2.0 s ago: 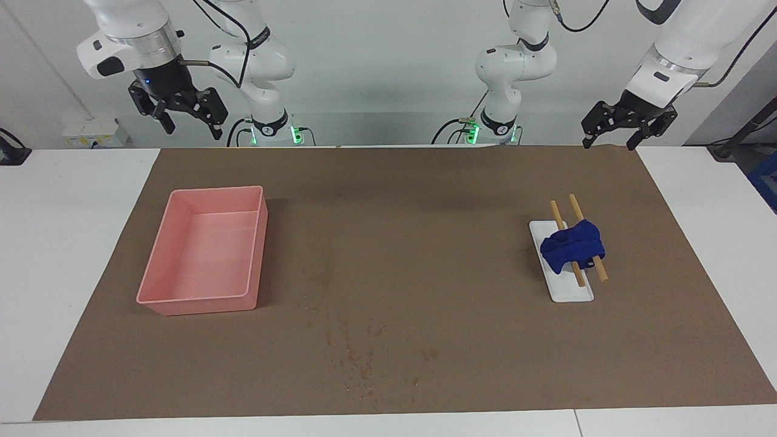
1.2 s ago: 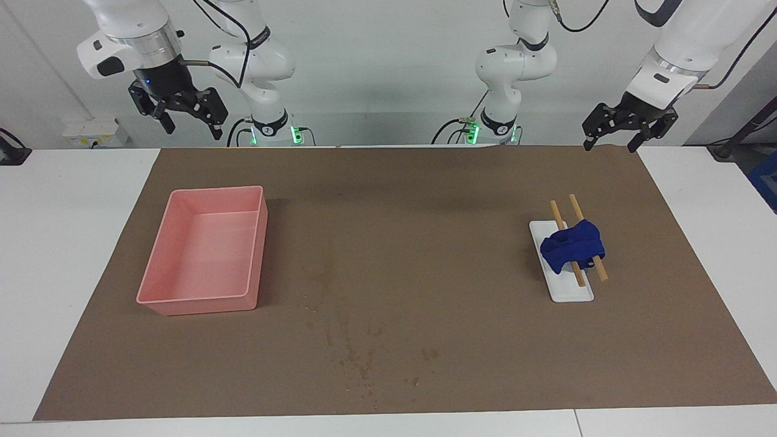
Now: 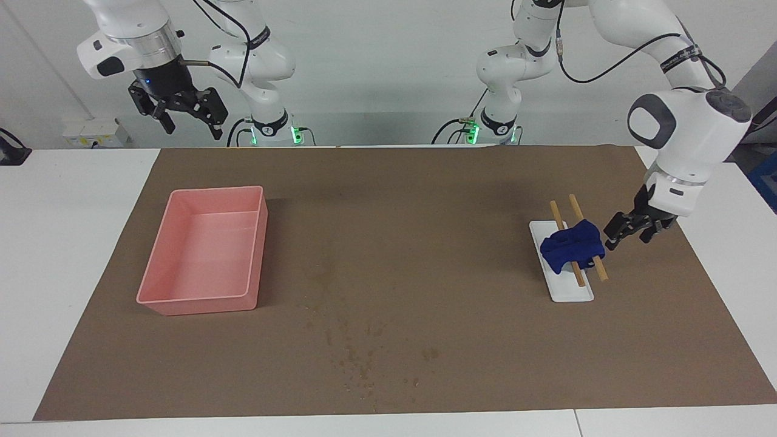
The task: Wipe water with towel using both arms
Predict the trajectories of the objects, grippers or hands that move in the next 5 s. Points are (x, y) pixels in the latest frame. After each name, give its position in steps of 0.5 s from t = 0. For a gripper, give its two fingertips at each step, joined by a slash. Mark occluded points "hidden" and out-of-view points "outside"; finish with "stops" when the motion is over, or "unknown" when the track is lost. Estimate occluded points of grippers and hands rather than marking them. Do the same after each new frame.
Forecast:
blue towel: (573, 246) (573, 246) (573, 246) (574, 246) (574, 239) (557, 225) (523, 210) (502, 201) (457, 190) (431, 187) (409, 181)
robot's left gripper: (606, 248)/(637, 241) (584, 242)/(615, 235) (580, 244)/(605, 238) (594, 242)/(598, 241) (594, 236)/(596, 236) (580, 220)/(581, 219) (545, 198)/(544, 196) (518, 185)/(517, 183) (479, 178)/(478, 176) (447, 173)/(446, 171) (428, 169)/(427, 166)
robot's right gripper: (174, 130)/(218, 136) (174, 130)/(218, 136) (174, 130)/(218, 136) (174, 130)/(218, 136) (174, 130)/(218, 136) (174, 130)/(218, 136) (174, 130)/(218, 136) (175, 126)/(218, 131) (226, 129)/(259, 137) (318, 145)/(336, 163) (373, 153)/(382, 179)

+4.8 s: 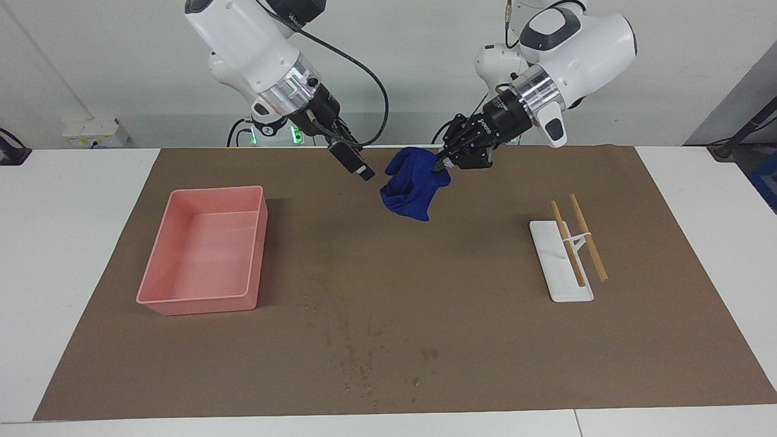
blue towel: (413, 182) (402, 178) (396, 174) (399, 174) (393, 182) (378, 204) (348, 242) (326, 268) (320, 275) (325, 264) (328, 251)
robot's left gripper: (434, 170)/(433, 168) (424, 167)/(423, 165) (410, 156)/(409, 154) (413, 154)/(412, 152) (413, 159)/(410, 153) (469, 183)/(446, 159) (533, 205)/(518, 192) (550, 206)/(565, 196) (561, 191)/(600, 189) (567, 163)/(610, 165) (574, 160)/(616, 162)
robot's right gripper: (359, 153)/(370, 177) (386, 154)/(391, 182) (398, 158)/(403, 184) (398, 173)/(399, 183) (391, 180)/(392, 187) (377, 207)/(380, 212) (347, 240)/(353, 244) (315, 273)/(322, 275) (318, 274)/(324, 277) (324, 260)/(330, 263) (326, 244)/(333, 246)

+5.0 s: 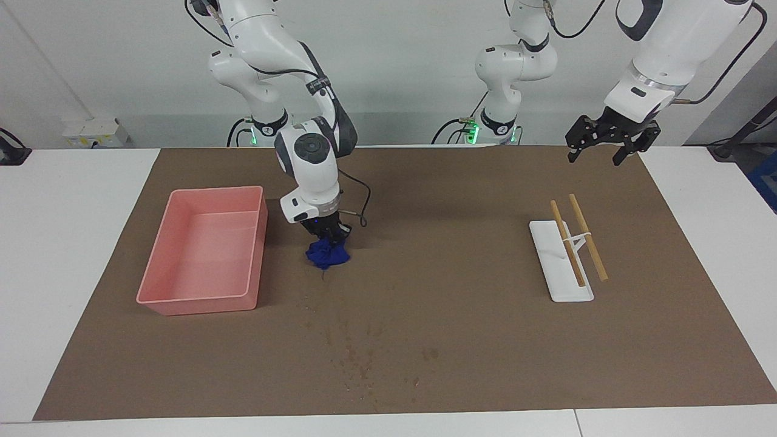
blue towel: (328, 250) (319, 268) (287, 244) (222, 220) (213, 231) (222, 236) stops
robot's right gripper: (326, 244)/(333, 246) (318, 267)/(325, 268) (285, 241)/(293, 243) (217, 210)/(226, 212) (210, 232)/(218, 234) (203, 231)/(228, 236) (173, 204)/(211, 211) (173, 169)/(216, 174) (179, 161)/(221, 165) (171, 155)/(214, 160) (172, 150)/(215, 155)

